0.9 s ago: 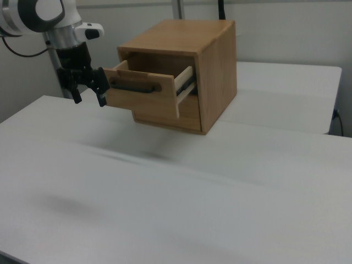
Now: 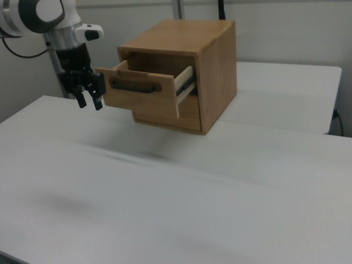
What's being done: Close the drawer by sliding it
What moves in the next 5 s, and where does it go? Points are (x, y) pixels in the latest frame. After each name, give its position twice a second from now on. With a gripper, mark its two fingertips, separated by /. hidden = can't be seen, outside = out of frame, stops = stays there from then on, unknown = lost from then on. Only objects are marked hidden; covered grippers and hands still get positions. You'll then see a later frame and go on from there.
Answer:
wooden drawer with black handle: (146, 88) (146, 88) (146, 88) (146, 88) (150, 84) (157, 77) (160, 74) stops
gripper: (101, 108)/(85, 107) (93, 111)/(93, 111) (106, 111)/(105, 111) (125, 100)/(125, 100) (135, 90)/(135, 90) (147, 77)/(147, 77) (151, 70)/(151, 70) (149, 78)/(149, 78) (130, 95)/(130, 95) (100, 101)/(99, 101) (102, 105)/(85, 103)

